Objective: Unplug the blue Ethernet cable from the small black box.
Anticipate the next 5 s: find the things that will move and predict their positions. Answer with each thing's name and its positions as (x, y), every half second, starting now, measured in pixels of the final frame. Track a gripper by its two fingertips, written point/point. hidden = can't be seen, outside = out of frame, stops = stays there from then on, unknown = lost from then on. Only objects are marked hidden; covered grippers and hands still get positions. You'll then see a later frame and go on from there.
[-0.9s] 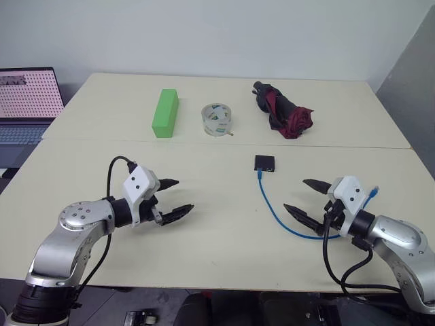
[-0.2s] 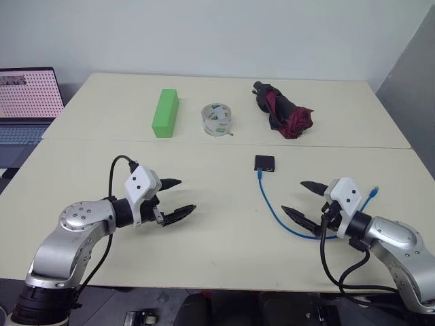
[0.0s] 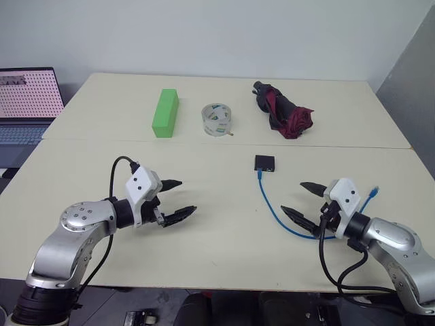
small black box: (264, 163) (264, 163) (264, 163) (256, 161) (237, 161) (219, 176) (214, 180) (215, 184) (218, 191) (222, 196) (223, 196)
blue Ethernet cable: (315, 215) (315, 215) (315, 215) (311, 216) (315, 213) (311, 207) (310, 205) (310, 205) (313, 210) (316, 213) (317, 213)
left gripper: (183, 183)/(197, 207) (192, 184)/(205, 210) (198, 184)/(211, 210) (200, 184)/(213, 210) (197, 180)/(210, 200) (211, 175)/(217, 191) (218, 179)/(220, 186) (219, 182)/(221, 186) (222, 189)/(223, 193) (224, 194)/(225, 199) (225, 194)/(226, 199)
right gripper: (300, 183)/(280, 206) (284, 183)/(262, 200) (271, 179)/(253, 186) (261, 176)/(255, 178) (254, 173)/(251, 176) (243, 179)/(243, 185) (240, 181)/(240, 187) (239, 184)/(239, 192) (245, 176)/(242, 196) (244, 180)/(239, 206) (237, 188)/(233, 210)

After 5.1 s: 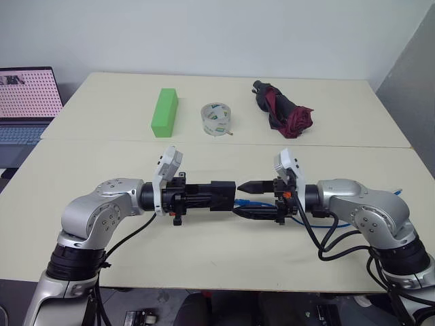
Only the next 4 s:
small black box: (223, 196) (224, 196) (223, 197) (222, 199) (220, 199) (218, 199) (182, 159) (152, 161) (150, 163)
blue Ethernet cable: (317, 213) (318, 213) (321, 217) (324, 221) (341, 214) (361, 206) stops
left gripper: (225, 194)/(226, 199) (227, 194)/(228, 199) (225, 196)/(226, 201) (224, 198)/(224, 202) (223, 198)/(223, 202) (222, 198)/(222, 202) (183, 155)/(188, 160) (147, 159)/(159, 163) (137, 171)/(163, 175)
right gripper: (237, 188)/(232, 210) (237, 194)/(235, 206) (243, 198)/(242, 206) (249, 202)/(249, 206) (274, 182)/(273, 186) (302, 158)/(300, 161) (273, 153)/(262, 175) (248, 161)/(239, 186) (245, 163)/(237, 187)

